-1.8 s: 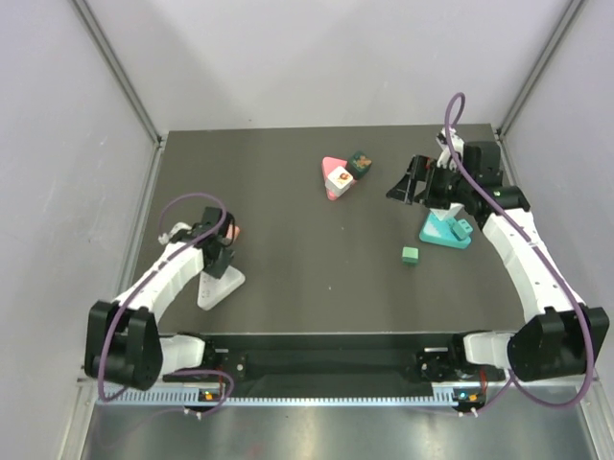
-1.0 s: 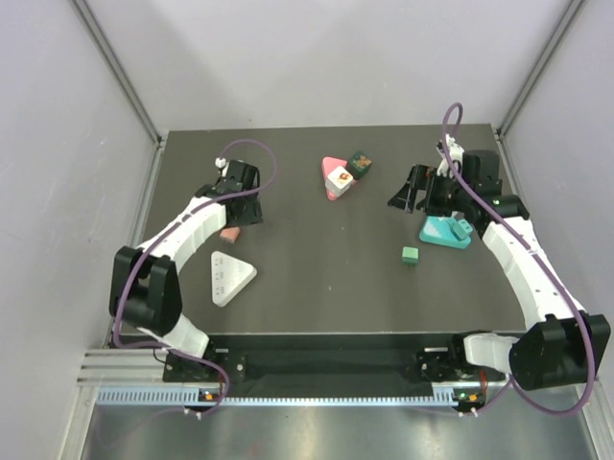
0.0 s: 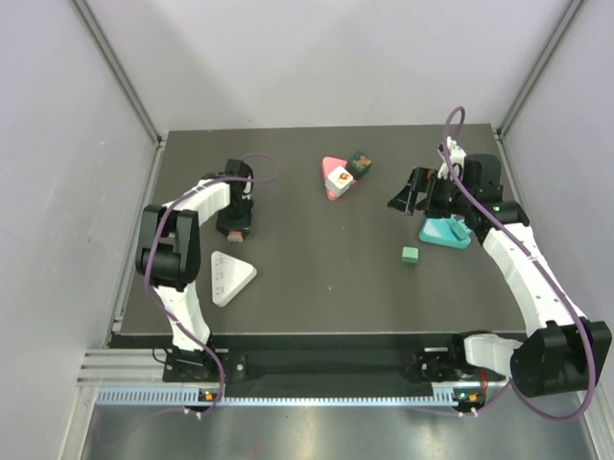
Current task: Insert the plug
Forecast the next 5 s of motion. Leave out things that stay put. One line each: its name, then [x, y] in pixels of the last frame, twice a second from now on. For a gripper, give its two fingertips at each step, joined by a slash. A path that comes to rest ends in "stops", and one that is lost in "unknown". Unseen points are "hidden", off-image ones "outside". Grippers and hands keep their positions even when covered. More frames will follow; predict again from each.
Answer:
salmon pink plug: [235, 235] [265, 218] [294, 201] [319, 196] [329, 203] [339, 210] [337, 221] [335, 227] [334, 232] [313, 228] [251, 236]
robot's left gripper: [230, 235]/[243, 237] [267, 206]/[279, 200] [311, 196]/[317, 185] [319, 202]/[323, 190] [323, 207]/[329, 193] [322, 210]/[334, 209] [328, 219]/[332, 227] [329, 228]/[330, 235] [329, 229]/[330, 233] [322, 233]/[325, 235] [230, 219]/[240, 219]
robot's right gripper: [389, 204]/[415, 206] [373, 212]/[393, 214] [331, 208]/[345, 203] [314, 203]/[334, 193] [316, 199]/[322, 196] [332, 215]/[337, 210] [331, 243]/[333, 237] [330, 241]/[331, 235] [328, 239]/[329, 233] [333, 234]/[340, 215] [340, 241]/[350, 222]

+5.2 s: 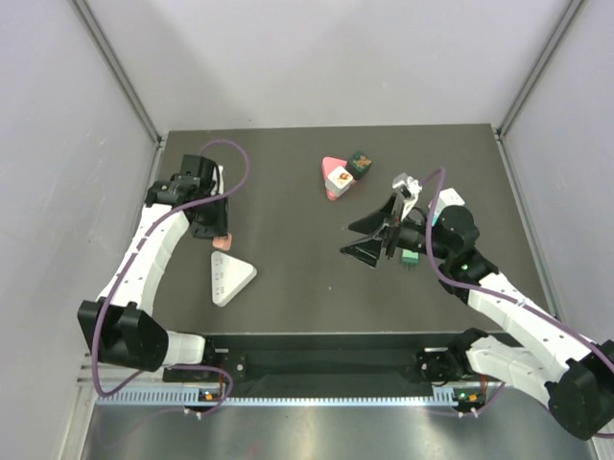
white triangular power strip: [230, 277] [230, 277] [230, 277] [231, 277] [233, 278] [236, 280] [240, 282] [253, 283] [271, 292] [285, 301] [293, 305]
salmon pink plug: [222, 241] [214, 258] [214, 262] [215, 257] [218, 253] [221, 255] [224, 257] [241, 257] [257, 269] [271, 281] hidden
robot's left gripper: [215, 237]/[226, 237] [208, 255]/[218, 254] [208, 260]/[218, 258] [209, 256]/[219, 255] [211, 251]/[221, 249] [211, 253]/[221, 251] [217, 254]/[227, 252] [236, 251]/[246, 250] [250, 262]/[260, 260] [260, 274]/[269, 271] [269, 278]/[278, 275]
robot's right gripper: [340, 246]/[349, 225] [340, 255]/[348, 233] [340, 257]/[349, 234] [341, 257]/[349, 234] [341, 257]/[350, 235] [339, 259]/[350, 239] [339, 259]/[350, 239] [338, 259]/[351, 241] [337, 253]/[354, 242] [340, 260]/[355, 258] [323, 289]/[324, 289]

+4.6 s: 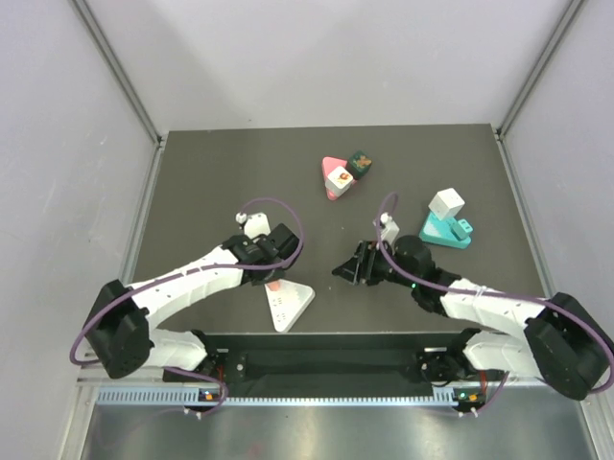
white triangular power strip: [287, 303] [294, 305] [303, 308] [306, 308] [308, 306] [306, 303] [291, 288] [277, 272] stops
salmon pink plug: [273, 283] hidden hidden hidden hidden [292, 284] [275, 273] [259, 262] stops
light green plug: hidden hidden [410, 256] [410, 256] [410, 256] [410, 256] [410, 256] [410, 256] hidden hidden [360, 250]
robot's left gripper: [263, 276]/[273, 273] [270, 278]/[280, 275] [282, 286]/[292, 283] [285, 290]/[294, 286] [285, 285]/[309, 278] [244, 249]/[267, 238] [226, 247]/[247, 237] [247, 245]/[267, 240] [259, 244]/[277, 240] [263, 239]/[279, 235] [294, 246]/[308, 245]
robot's right gripper: [333, 270]/[345, 269] [317, 291]/[317, 291] [309, 299]/[309, 299] [314, 298]/[314, 298] [314, 291]/[322, 291] [319, 314]/[333, 314] [291, 281]/[299, 284] [334, 261]/[359, 265] [397, 260]/[426, 266] [402, 260]/[414, 261] [356, 259]/[365, 253]

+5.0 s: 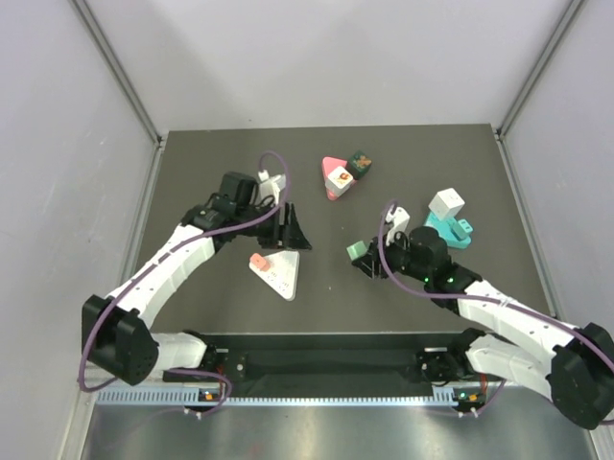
light green plug: [357, 251] [343, 261] [335, 268] [329, 267] [295, 256] hidden hidden hidden hidden hidden hidden
robot's left gripper: [298, 247]/[311, 247] [322, 255]/[334, 253] [332, 263]/[333, 263] [330, 261]/[333, 259] [271, 252]/[276, 249] [264, 277]/[269, 273] [267, 274]/[271, 269] [269, 276]/[274, 271] stops
robot's right gripper: [354, 260]/[363, 254] [334, 278]/[340, 270] [334, 278]/[341, 269] [328, 275]/[346, 254] [341, 271]/[362, 251] [343, 276]/[364, 256] [345, 279]/[365, 258] stops

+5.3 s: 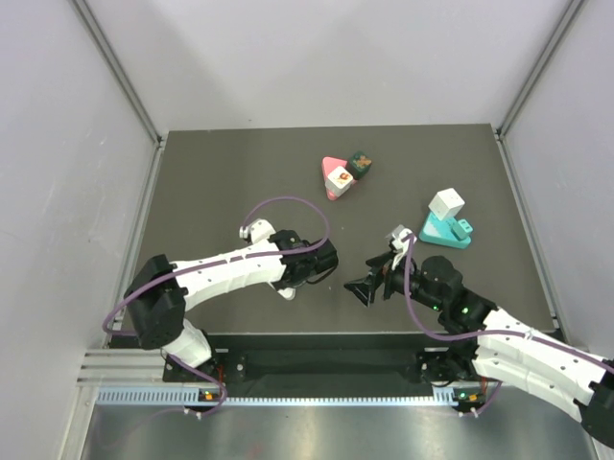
robot's left gripper: [275, 276]/[280, 272] [271, 279]/[276, 275] [273, 278]/[278, 274] [279, 272]/[284, 268] [278, 272]/[283, 268] [275, 276]/[280, 272] [275, 278]/[280, 274] [276, 278]/[281, 275] [278, 281]/[284, 277] [277, 279]/[299, 266] [285, 246]/[319, 240]
robot's right gripper: [345, 282]/[366, 261] [347, 282]/[367, 262] [347, 282]/[367, 261] [347, 282]/[367, 261] [347, 282]/[367, 262] [347, 282]/[367, 262] [347, 282]/[367, 262] [348, 282]/[368, 262] [355, 279]/[376, 259] [357, 282]/[379, 263] [365, 263]/[391, 249]

